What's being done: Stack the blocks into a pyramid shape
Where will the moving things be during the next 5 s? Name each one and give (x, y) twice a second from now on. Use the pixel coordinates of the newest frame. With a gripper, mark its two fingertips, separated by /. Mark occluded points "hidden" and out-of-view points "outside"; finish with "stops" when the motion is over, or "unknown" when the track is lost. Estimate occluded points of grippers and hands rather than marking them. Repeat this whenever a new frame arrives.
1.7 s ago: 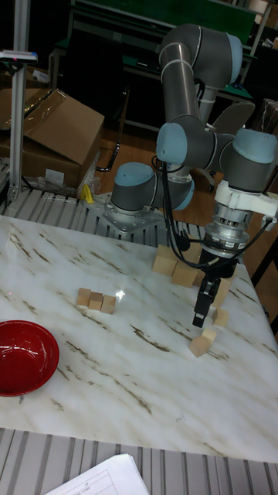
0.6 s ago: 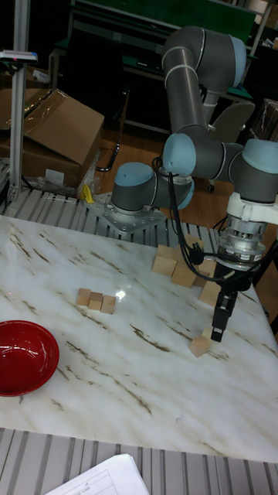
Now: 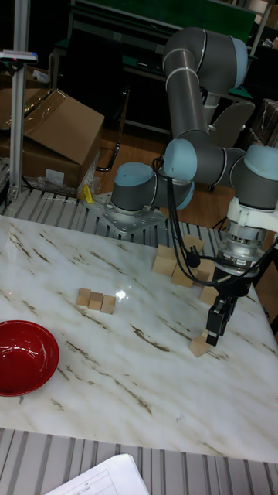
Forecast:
pale wooden cube: (208, 337) (208, 337) (208, 337) (208, 337) (208, 337) (208, 337) (204, 334) (201, 332) (200, 330) (200, 329) (198, 328)
pinkish wooden cube: (199, 346) (199, 346) (199, 346) (199, 346) (199, 346) (199, 346) (196, 344) (192, 342) stops
black robot gripper: (211, 344)/(219, 334) (214, 342)/(224, 333) (219, 346)/(228, 337) (223, 350)/(232, 342) (222, 353)/(230, 346) (218, 354)/(225, 347) (212, 350)/(219, 343) (206, 346)/(213, 338) (204, 343)/(211, 336) (205, 341)/(211, 335) (204, 337)/(211, 332)

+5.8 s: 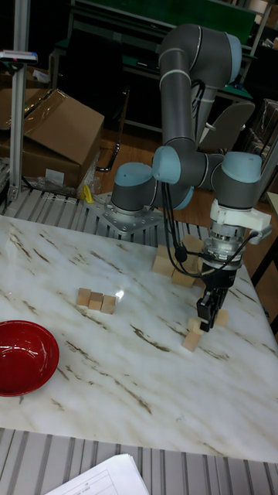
black robot gripper: (204, 331)/(210, 327) (202, 327)/(208, 323) (201, 323)/(206, 319) (200, 321)/(206, 317) (200, 322)/(206, 318) (201, 322)/(206, 318) (201, 323)/(207, 318) (201, 324)/(207, 318) (200, 324)/(208, 318) (196, 325)/(205, 319) (191, 325)/(203, 321)

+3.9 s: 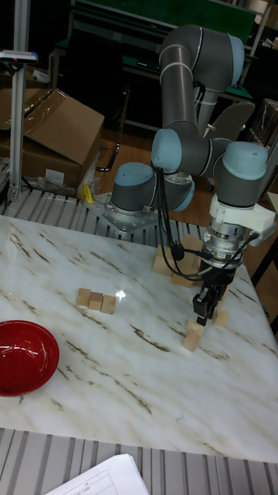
black robot gripper: (201, 324)/(208, 318) (196, 325)/(206, 319) (192, 325)/(203, 320) (189, 325)/(202, 321) (190, 325)/(203, 322) (191, 325)/(205, 322) (191, 327)/(205, 324) (191, 329)/(204, 327) (190, 330)/(204, 329) stops

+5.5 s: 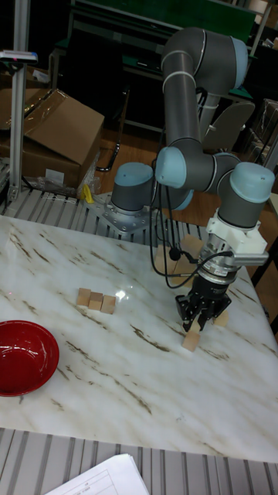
pale wooden cube: (192, 328) (192, 322) (192, 316) (194, 309) (199, 300) (204, 290) (205, 294) (207, 300) (204, 303) (187, 302) (163, 300)
black robot gripper: (186, 330)/(200, 329) (186, 324)/(201, 323) (186, 318)/(201, 317) (188, 311)/(203, 311) (193, 302)/(208, 301) (199, 292)/(213, 292) (199, 295)/(214, 297) (200, 300)/(216, 302) (195, 303)/(211, 306) (179, 303)/(195, 305) (156, 301)/(172, 301)

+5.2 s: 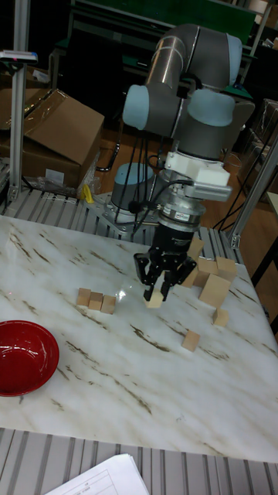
pale wooden cube: (153, 299) (137, 295) (126, 293) (129, 300) (132, 308) (126, 298) (119, 287) stops
black robot gripper: (147, 300)/(163, 300) (131, 296)/(147, 296) (120, 295)/(135, 293) (125, 302)/(138, 299) (130, 309)/(140, 304) (126, 299)/(132, 294) (121, 290)/(123, 284) (120, 290)/(122, 283) (120, 289)/(122, 283) (118, 290)/(123, 283) (117, 291)/(124, 284)

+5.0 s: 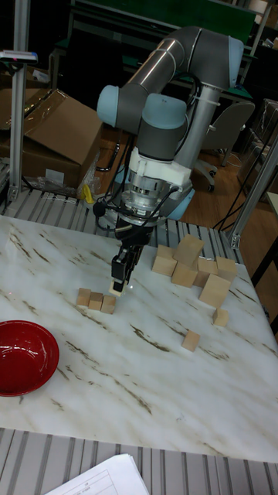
pale wooden cube: (118, 287) (111, 287) (104, 286) (97, 285) (93, 284) (94, 282) (95, 280) (94, 278) (90, 277) (86, 276) (84, 277)
black robot gripper: (117, 291)/(124, 284) (110, 289)/(117, 283) (104, 289)/(110, 282) (97, 288)/(103, 281) (93, 287)/(100, 280) (94, 285)/(100, 278) (94, 284)/(101, 276) (93, 283)/(100, 275) (89, 282)/(95, 274) (86, 281)/(90, 273) (84, 282)/(89, 274)

